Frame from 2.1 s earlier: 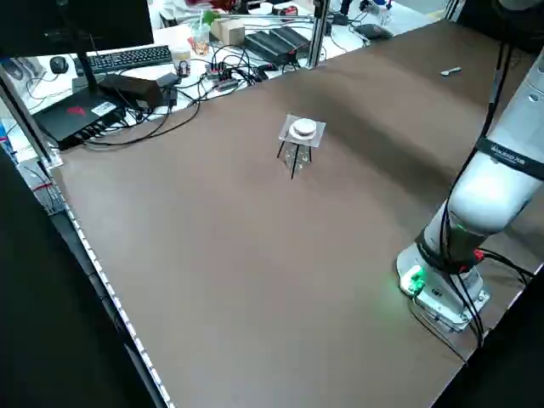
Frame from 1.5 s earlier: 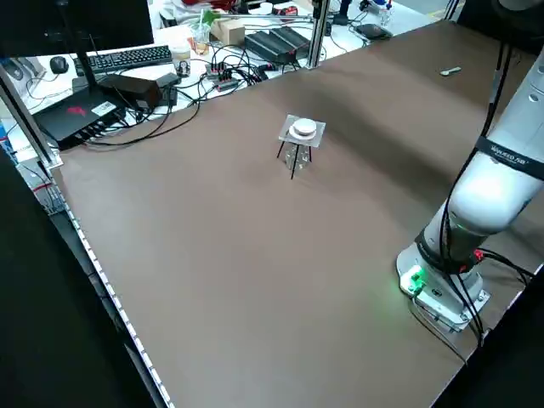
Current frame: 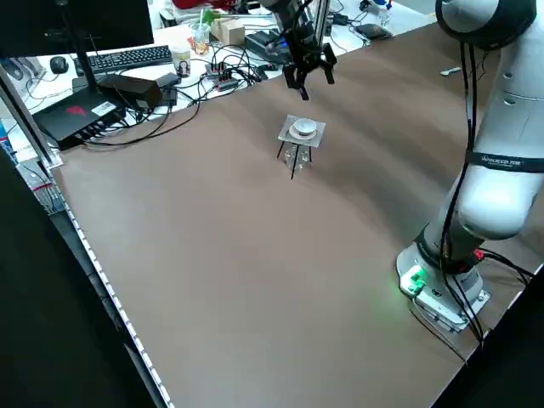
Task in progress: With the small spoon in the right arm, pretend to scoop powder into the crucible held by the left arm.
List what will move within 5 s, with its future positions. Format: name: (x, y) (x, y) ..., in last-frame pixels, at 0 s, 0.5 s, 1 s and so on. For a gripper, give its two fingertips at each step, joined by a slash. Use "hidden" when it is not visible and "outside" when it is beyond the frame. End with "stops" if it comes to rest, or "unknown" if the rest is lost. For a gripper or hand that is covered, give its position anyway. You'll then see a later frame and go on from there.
small white crucible: (304, 127) (304, 127) (304, 127) (304, 127) (304, 127) (304, 127) (305, 127) (305, 127) (307, 125) (314, 116) (327, 105)
left gripper: (306, 99)/(332, 83) (299, 117)/(322, 102) (292, 134)/(313, 120) (294, 134)/(311, 122) (296, 134)/(309, 125) (299, 133)/(308, 127) (300, 133)/(307, 128) (301, 133)/(306, 129) (303, 130)/(307, 127) (308, 121)/(312, 118) (321, 110)/(325, 107)

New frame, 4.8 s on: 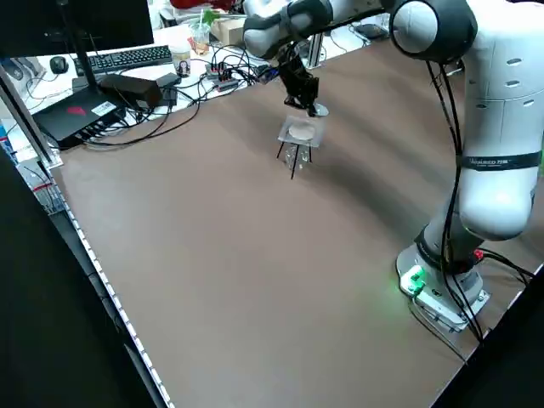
small white crucible: (318, 110) (341, 96) (364, 82) (378, 73) (373, 76) (373, 75) (375, 73) (387, 71) (399, 70) (410, 69) (410, 68)
small metal spoon: (451, 71) (449, 75) (447, 78) (441, 84) (428, 96) (420, 85) (415, 65) (420, 60) (425, 56) (429, 53) (430, 52)
left gripper: (311, 116)/(315, 113) (335, 101)/(339, 99) (359, 87)/(363, 84) (373, 78)/(377, 76) (368, 81)/(372, 79) (369, 80)/(372, 78) (371, 78)/(375, 76) (383, 77)/(386, 74) (396, 75)/(399, 73) (406, 73)/(410, 71) (406, 73)/(410, 71)
right gripper: outside outside outside (450, 82)/(453, 80) (438, 95)/(440, 92) (430, 85)/(433, 82) (425, 67)/(428, 64) (430, 61)/(433, 58) (436, 56)/(439, 54) (441, 53)/(445, 50) (441, 52)/(445, 49)

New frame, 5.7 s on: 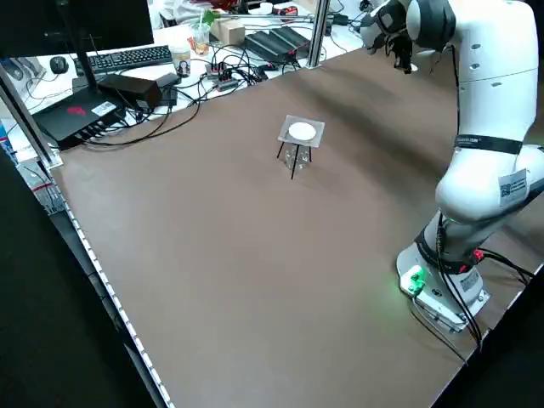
small white crucible: (410, 68) (385, 66) (360, 65) (334, 90) (314, 112) (308, 125) (307, 129) stops
small metal spoon: (432, 51) hidden hidden hidden hidden hidden hidden hidden hidden (455, 71) (455, 71)
left gripper: (406, 73)/(410, 71) (381, 72)/(384, 70) (355, 71)/(359, 68) (328, 98)/(332, 95) (308, 120)/(312, 117) (302, 132)/(305, 129) (301, 133)/(306, 129) (296, 111)/(308, 106) (290, 89)/(310, 82) (287, 77)/(311, 69) outside

